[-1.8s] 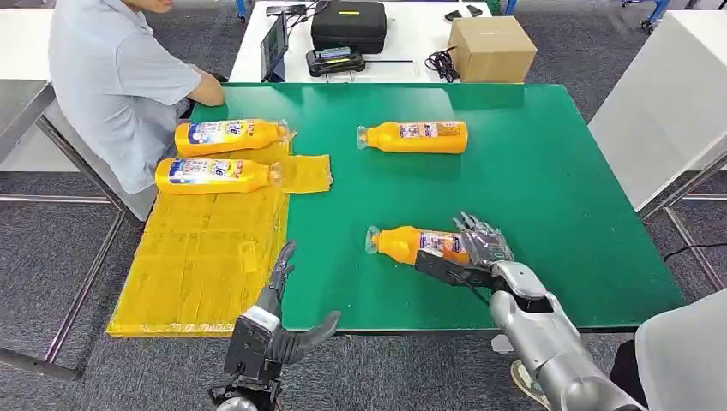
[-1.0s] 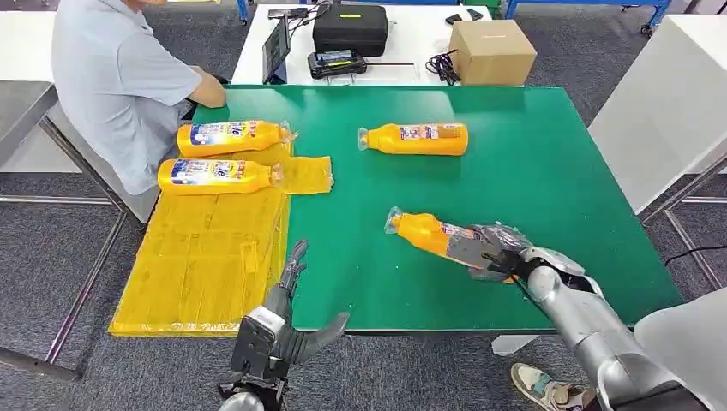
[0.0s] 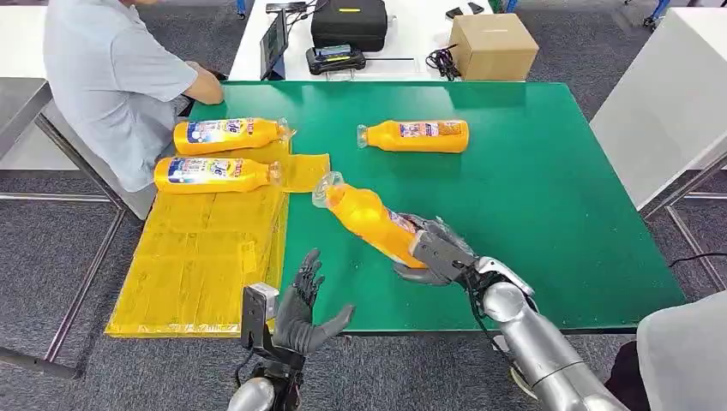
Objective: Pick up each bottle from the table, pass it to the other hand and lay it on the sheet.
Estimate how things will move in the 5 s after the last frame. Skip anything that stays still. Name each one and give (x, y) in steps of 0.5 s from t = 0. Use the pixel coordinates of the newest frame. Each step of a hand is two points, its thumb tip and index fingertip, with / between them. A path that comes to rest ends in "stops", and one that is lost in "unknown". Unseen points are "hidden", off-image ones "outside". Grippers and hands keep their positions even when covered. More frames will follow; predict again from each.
orange detergent bottle: (378, 228) (338, 243) (319, 245) (311, 237) (302, 235) (296, 237) (279, 245) (254, 250) (240, 243) stops
orange detergent bottle: (416, 136) (416, 136) (416, 136) (416, 136) (416, 136) (416, 136) (416, 136) (416, 136) (416, 136) (416, 136) (420, 151)
white rounded handheld device: hidden hidden hidden hidden hidden hidden (688, 196) (667, 205) (646, 213) (646, 213) hidden
left robot hand: (352, 307)/(316, 250) (346, 272)/(307, 233) (346, 266)/(304, 230) (336, 257)/(293, 224) (324, 250)/(283, 223) (319, 255)/(271, 225) (298, 268)/(273, 224) (274, 272)/(269, 224) (261, 268)/(261, 220) (260, 268)/(264, 215) (268, 273)/(259, 218)
right robot hand: (395, 268)/(399, 216) (365, 284)/(363, 229) (351, 284)/(345, 228) (341, 283)/(336, 226) (338, 298)/(334, 228) (346, 306)/(345, 238) (366, 305)/(369, 238) (373, 300)/(377, 229) (370, 295)/(374, 224) (372, 293)/(379, 224) (387, 287)/(401, 219)
human hand on the right: outside outside outside outside outside outside (665, 141)/(638, 154) (640, 148)/(616, 162) (614, 156)/(592, 170) (613, 157)/(591, 170) outside

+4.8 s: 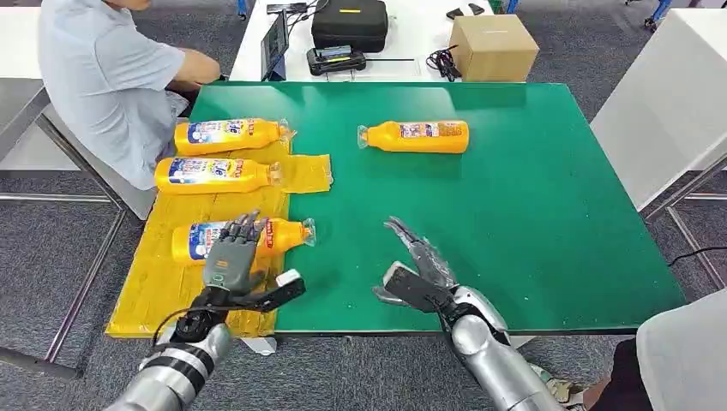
orange detergent bottle: (241, 238) (240, 237) (240, 236) (240, 235) (240, 235) (233, 220) (222, 194) (218, 184) stops
orange detergent bottle: (416, 136) (426, 174) (435, 212) (442, 243) (439, 240) (439, 238) (443, 236) (445, 237) (415, 232) (379, 235) (338, 243)
orange detergent bottle: (216, 174) (216, 174) (216, 174) (216, 174) (216, 174) (219, 168) (224, 159) stops
left robot hand: (265, 272)/(267, 219) (273, 274)/(246, 217) (281, 276)/(225, 215) (291, 278)/(213, 213) (310, 283)/(239, 210) (323, 286)/(257, 209) (333, 288)/(271, 209) (341, 290)/(283, 210) (328, 280)/(279, 226) (330, 271)/(286, 229) (343, 263)/(301, 224)
right robot hand: (374, 290)/(385, 223) (407, 283)/(425, 213) (439, 277)/(465, 204) (462, 272)/(491, 197) (443, 268)/(461, 202) (440, 263)/(451, 206) (449, 257)/(452, 209) (460, 261)/(458, 219) (419, 264)/(428, 217) (382, 270)/(393, 221) (348, 278)/(356, 228)
human hand on the left: outside outside outside (380, 236)/(368, 255) (303, 235)/(292, 252) (263, 210)/(256, 231) (248, 170)/(248, 198) (216, 61)/(224, 67) outside outside outside

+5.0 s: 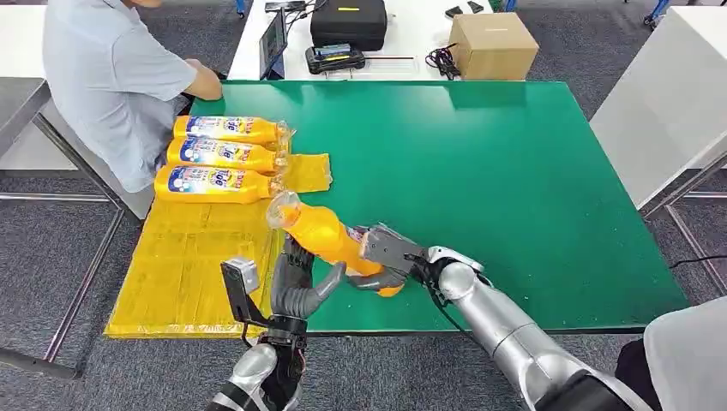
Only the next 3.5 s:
orange detergent bottle: (338, 243) (330, 249) (320, 248) (303, 242) (275, 241) (248, 241) (235, 235) (241, 223)
left robot hand: (343, 263)/(301, 224) (341, 261)/(311, 220) (338, 257)/(311, 218) (326, 254)/(296, 217) (299, 256)/(284, 217) (273, 259)/(271, 217) (256, 261)/(263, 215) (253, 263)/(261, 210)
right robot hand: (348, 278)/(356, 228) (340, 285)/(346, 233) (337, 294)/(337, 234) (343, 300)/(339, 231) (353, 301)/(353, 233) (364, 302)/(367, 234) (373, 301)/(378, 234) (377, 300)/(383, 232)

